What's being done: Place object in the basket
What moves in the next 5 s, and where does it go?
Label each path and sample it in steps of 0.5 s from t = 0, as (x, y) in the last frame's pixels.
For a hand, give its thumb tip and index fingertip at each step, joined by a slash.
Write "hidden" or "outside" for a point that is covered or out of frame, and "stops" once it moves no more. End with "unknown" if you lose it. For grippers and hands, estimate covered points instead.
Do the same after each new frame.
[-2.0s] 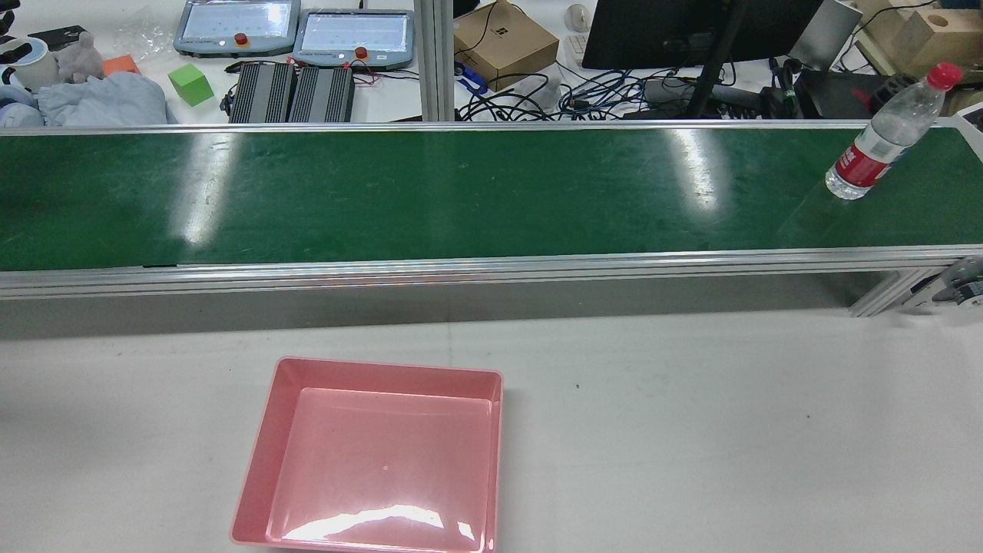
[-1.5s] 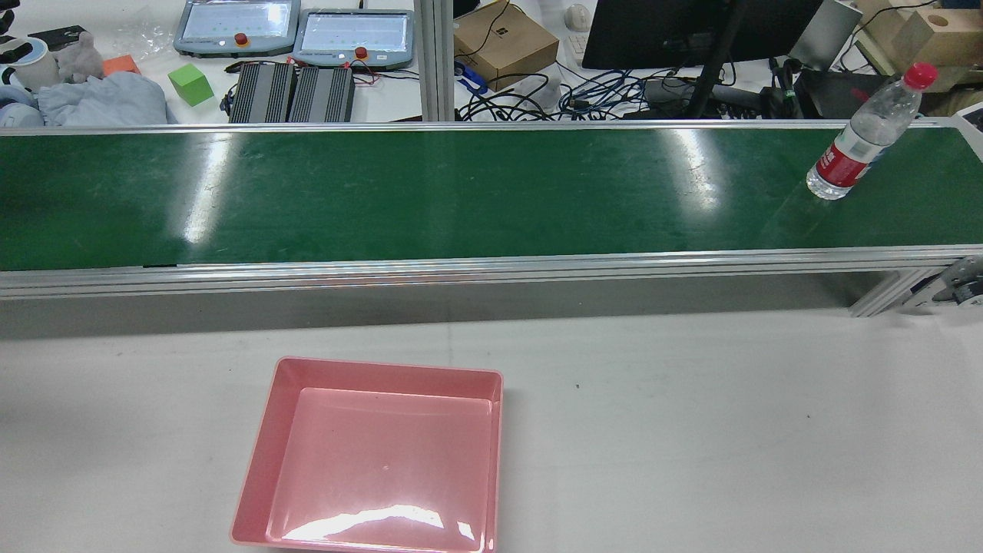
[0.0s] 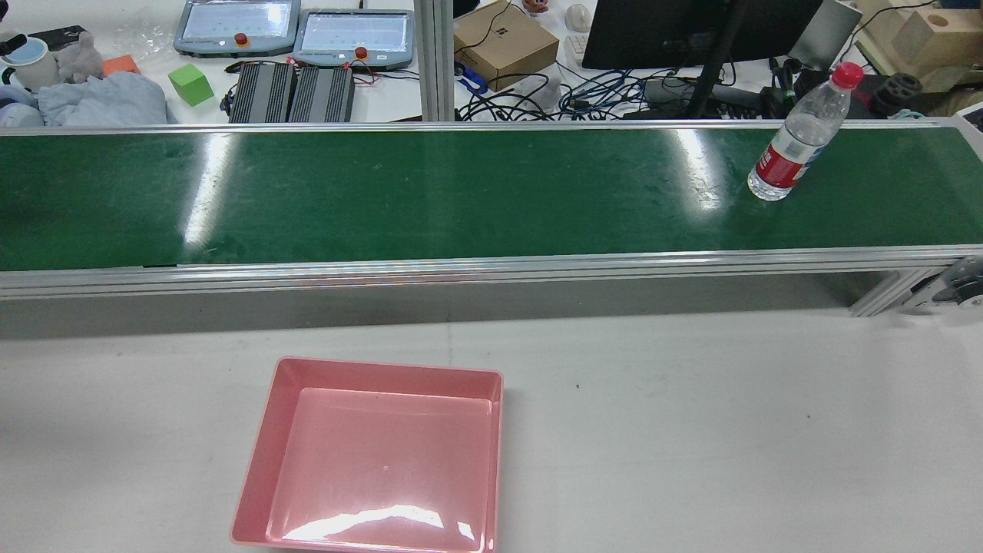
clear plastic bottle with red cap and label: (803, 135) (780, 134) (757, 134) (731, 134) (709, 134) (686, 134) (663, 134) (640, 134) (618, 134) (595, 134) (573, 134)
robot's left hand: outside outside outside (2, 60) (5, 64) (5, 63) (5, 62) (5, 63) (5, 64) (5, 65) (47, 91)

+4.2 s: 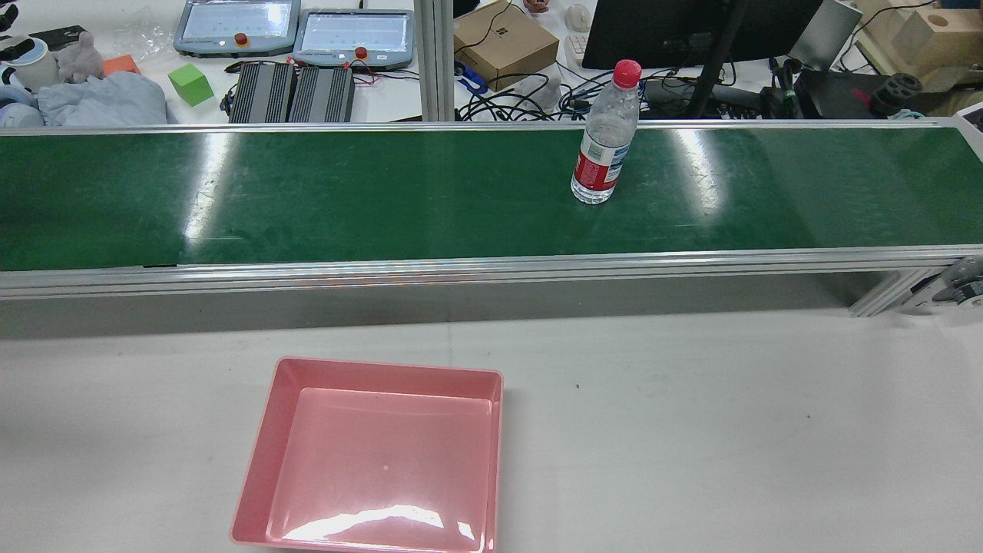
clear plastic bottle with red cap and label: (607, 134) (584, 134) (561, 134) (537, 134) (512, 134) (488, 135) (465, 135) (439, 135) (421, 135) (401, 135) (375, 135)
black and white robot hand: outside (0, 123)/(58, 26) (7, 132)/(63, 34) (25, 145)/(76, 45) (63, 152)/(104, 52) (106, 161)/(141, 62) (144, 169)/(177, 74) (164, 163)/(194, 66) (176, 153)/(199, 53) (188, 148)/(206, 46) (201, 159)/(221, 58)

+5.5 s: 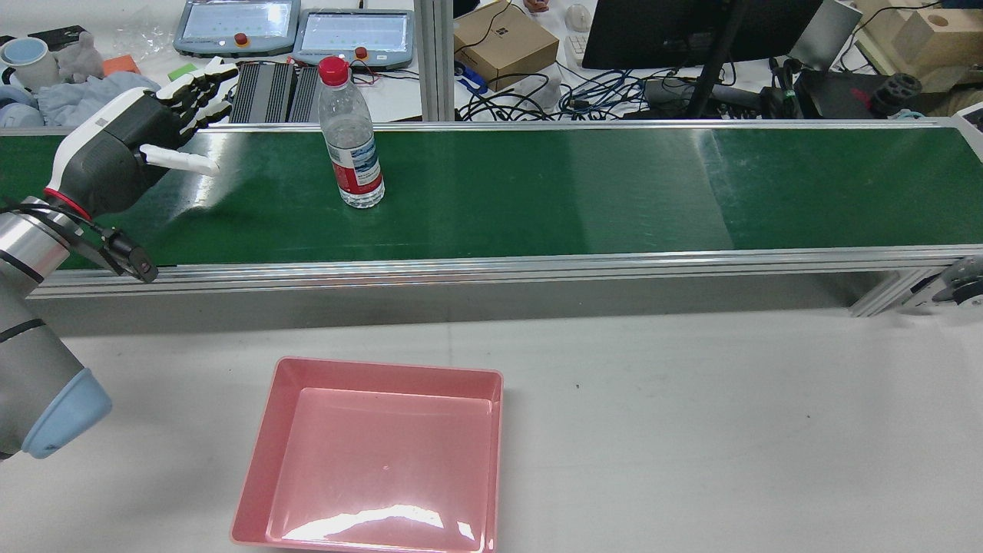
clear plastic bottle with red cap and label: (350, 135) (321, 135) (309, 135) (275, 135) (246, 134) (221, 133) (183, 131) (177, 153) (164, 261) (209, 324) (269, 379)
black and white robot hand: (215, 169)/(237, 71) (216, 169)/(238, 69) (215, 169)/(237, 69) (229, 177)/(242, 78) (244, 178)/(257, 84) (243, 167)/(252, 90) (216, 135)/(210, 98) (213, 159)/(206, 120) (206, 272)/(200, 232) (249, 339)/(247, 298) (307, 398)/(309, 355)

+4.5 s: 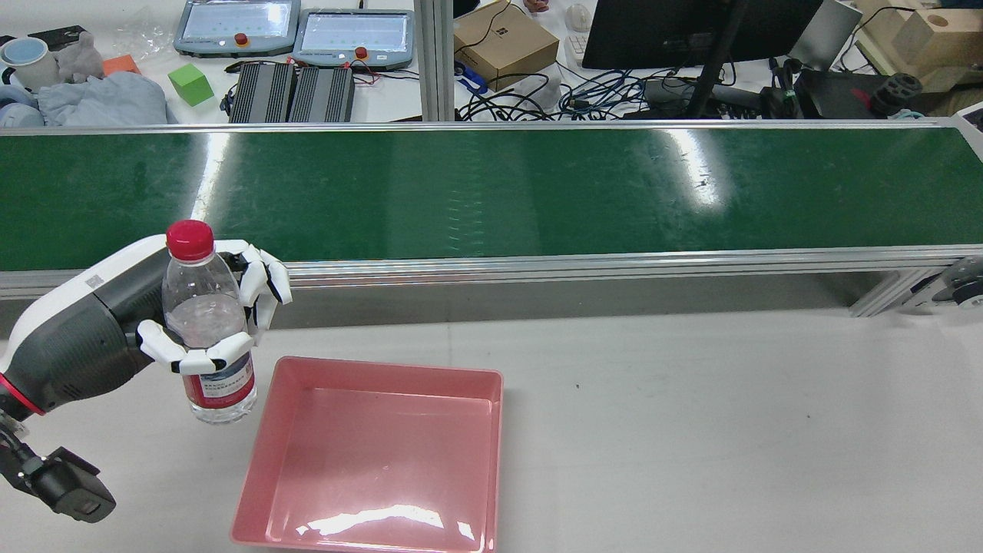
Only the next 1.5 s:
clear plastic bottle with red cap and label: (209, 324) (269, 379) (300, 378) (445, 425)
black and white robot hand: (249, 339)/(247, 298) (307, 398)/(309, 355) (342, 396)/(338, 353) (283, 439)/(369, 290)

